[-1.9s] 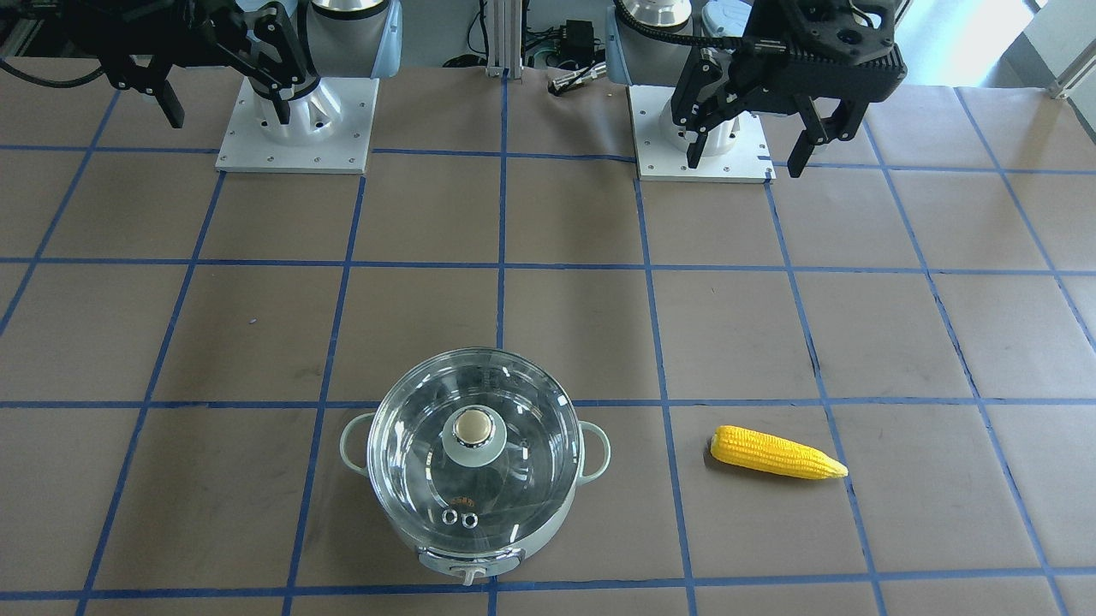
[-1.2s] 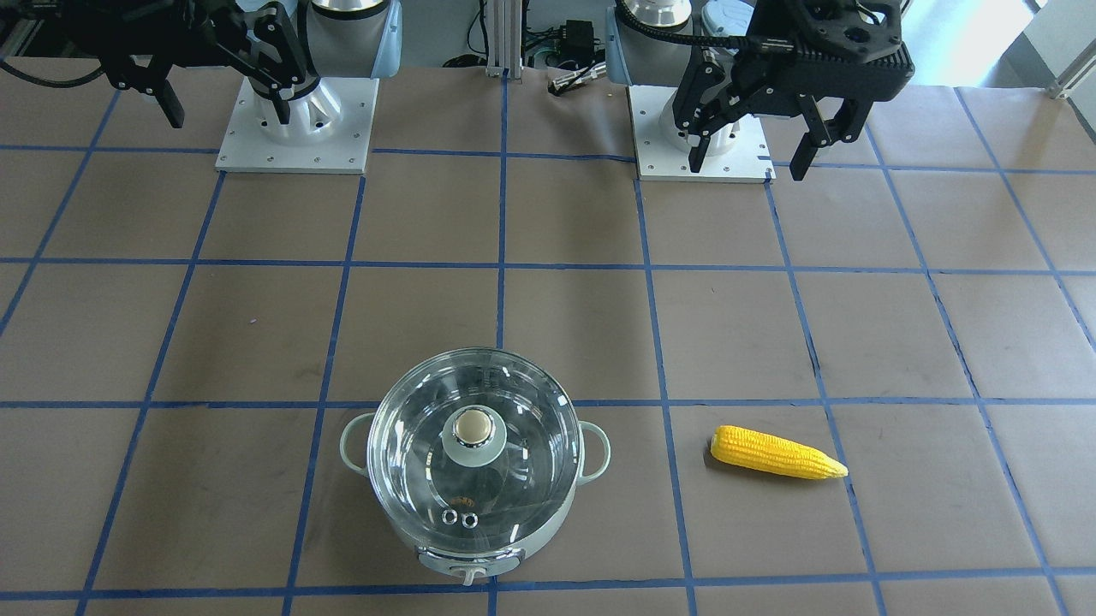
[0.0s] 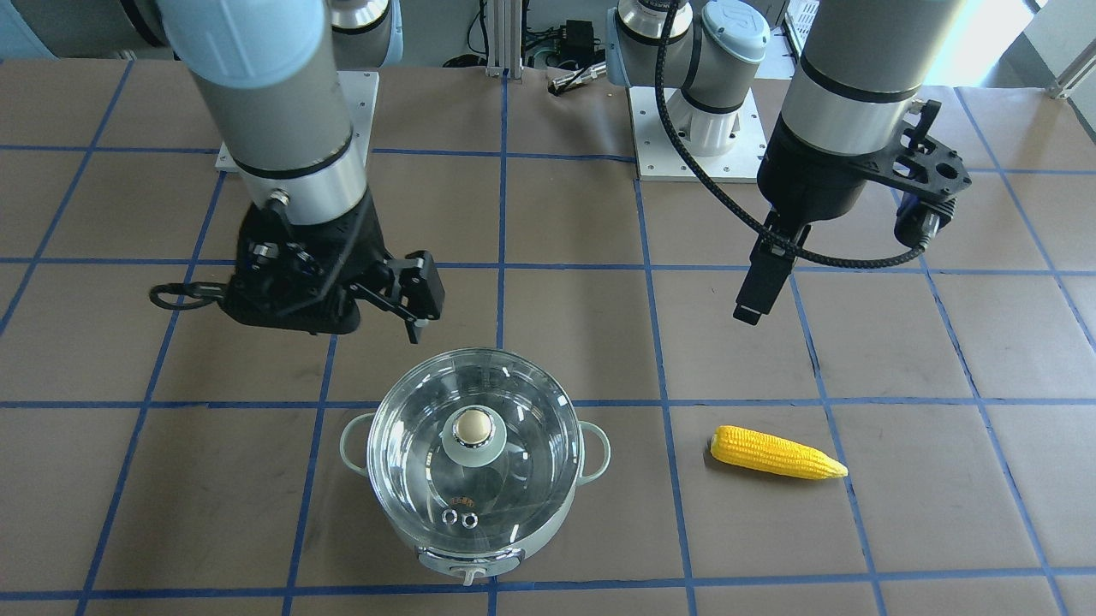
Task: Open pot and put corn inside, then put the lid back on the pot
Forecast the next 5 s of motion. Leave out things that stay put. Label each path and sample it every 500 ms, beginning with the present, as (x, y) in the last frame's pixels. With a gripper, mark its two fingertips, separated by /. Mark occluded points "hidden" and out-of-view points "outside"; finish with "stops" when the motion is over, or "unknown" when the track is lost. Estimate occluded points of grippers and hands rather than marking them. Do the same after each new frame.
glass pot lid: (474, 448) (474, 448) (474, 448) (474, 448) (473, 446) (472, 444) (436, 398) (359, 299) (286, 203) (280, 196) (275, 189)
yellow corn cob: (776, 453) (776, 453) (776, 453) (776, 453) (776, 453) (776, 453) (776, 453) (776, 452) (775, 451) (765, 429) (755, 407)
robot's left gripper: (771, 258)/(746, 319) (807, 287)/(806, 358) (856, 299)/(880, 373) (829, 358)/(850, 432) (812, 432)/(832, 503) (773, 422)/(786, 487) (762, 421)/(773, 484) (759, 427)/(767, 476) (759, 439)/(764, 462) (783, 394)/(791, 418) (746, 391)/(758, 417)
robot's right gripper: (407, 335)/(316, 324) (503, 423)/(420, 410) (507, 449)/(428, 440) (501, 453)/(429, 444) (496, 453)/(440, 447) (489, 452)/(446, 449) (477, 410)/(430, 407) (370, 274)/(318, 273) (299, 183)/(246, 181) (291, 175)/(238, 174) (292, 174)/(239, 174)

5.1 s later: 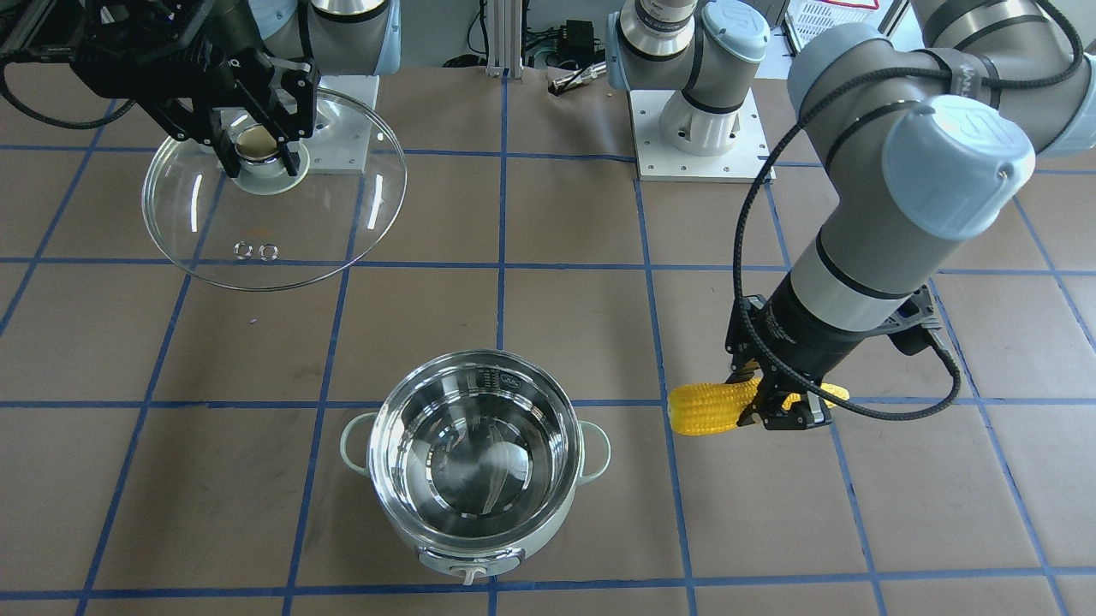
glass pot lid: (274, 188) (274, 188) (276, 187) (277, 187) (275, 187) (273, 187) (265, 202) (254, 224) (327, 307) (426, 408) (466, 434)
yellow corn cob: (753, 404) (611, 415) (548, 431) (515, 445) (500, 455) (484, 466) stops
robot's left gripper: (733, 394)/(746, 421) (591, 405)/(604, 433) (515, 425)/(526, 452) (488, 439)/(496, 465) (461, 448)/(467, 474) (455, 439)/(465, 482) (463, 359)/(482, 435) (542, 278)/(558, 354) (718, 217)/(727, 290) (793, 171)/(770, 233) (818, 182)/(758, 223)
robot's right gripper: (293, 174)/(240, 174) (293, 173)/(240, 173) (295, 171)/(243, 172) (295, 171)/(243, 171) (295, 171)/(242, 172) (292, 171)/(239, 172) (292, 171)/(239, 171) (280, 193)/(226, 194) (297, 314)/(242, 317) (452, 406)/(403, 407) (495, 430)/(449, 431)

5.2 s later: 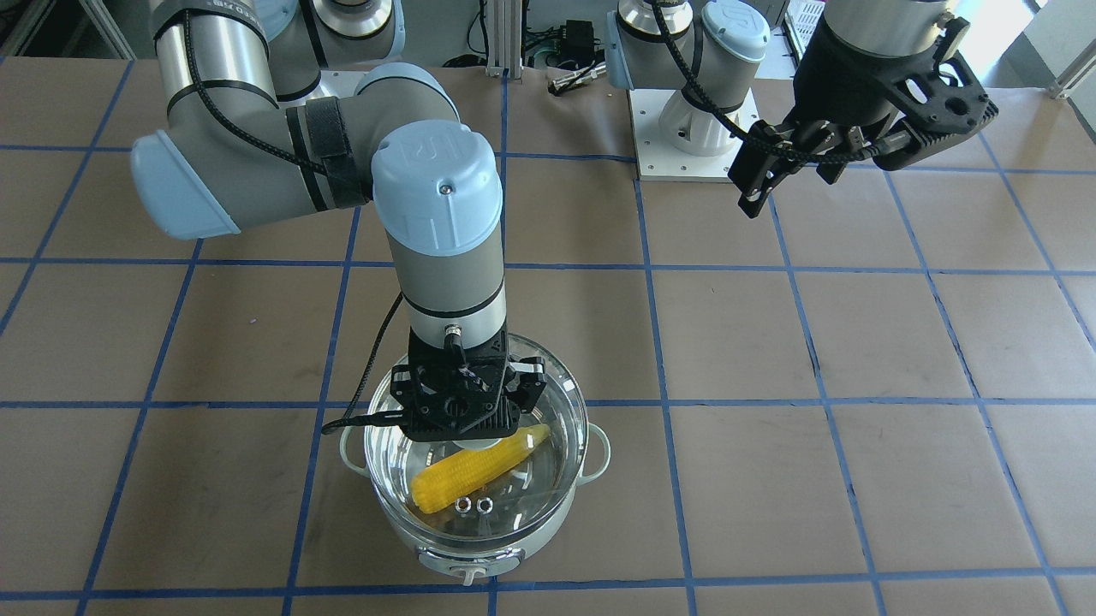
robot's left gripper: (820, 181)/(749, 212) (827, 182)/(740, 188) (834, 186)/(742, 187) (837, 205)/(745, 206) stops
robot's right gripper: (496, 433)/(451, 434) (493, 433)/(450, 434) (494, 438)/(451, 439) (491, 441)/(448, 443) (491, 442)/(448, 443) (492, 446)/(449, 448) (492, 448)/(449, 450) (492, 448)/(449, 450) (498, 445)/(437, 448) (465, 353)/(376, 354) (350, 168)/(260, 159)

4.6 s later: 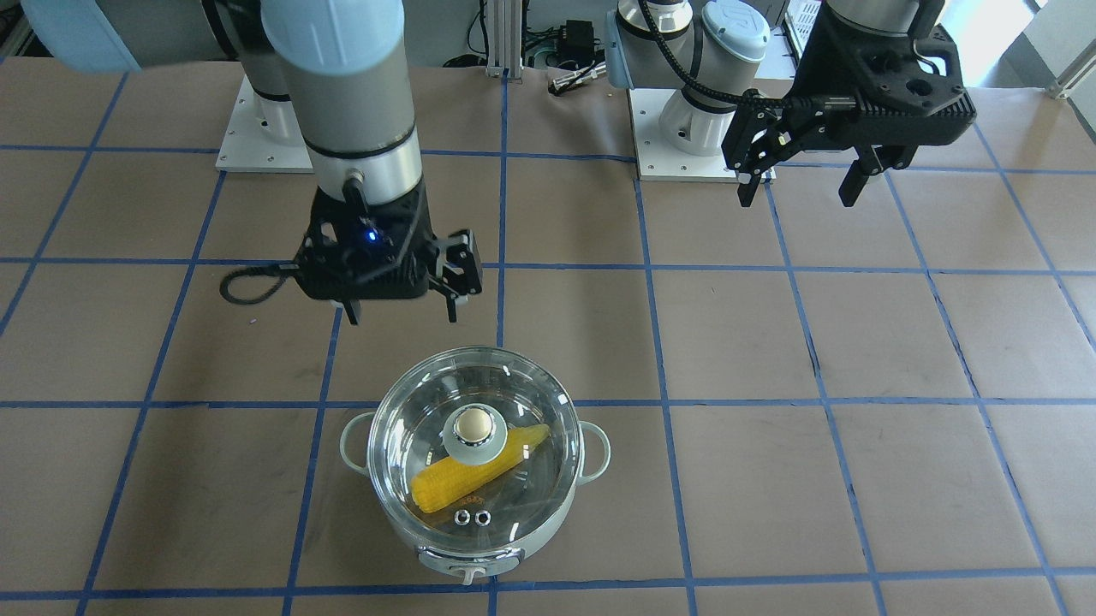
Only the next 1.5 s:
robot's right gripper: (445, 319)/(355, 319) (345, 155)/(255, 145) (338, 123)/(248, 115) (322, 130)/(231, 123)

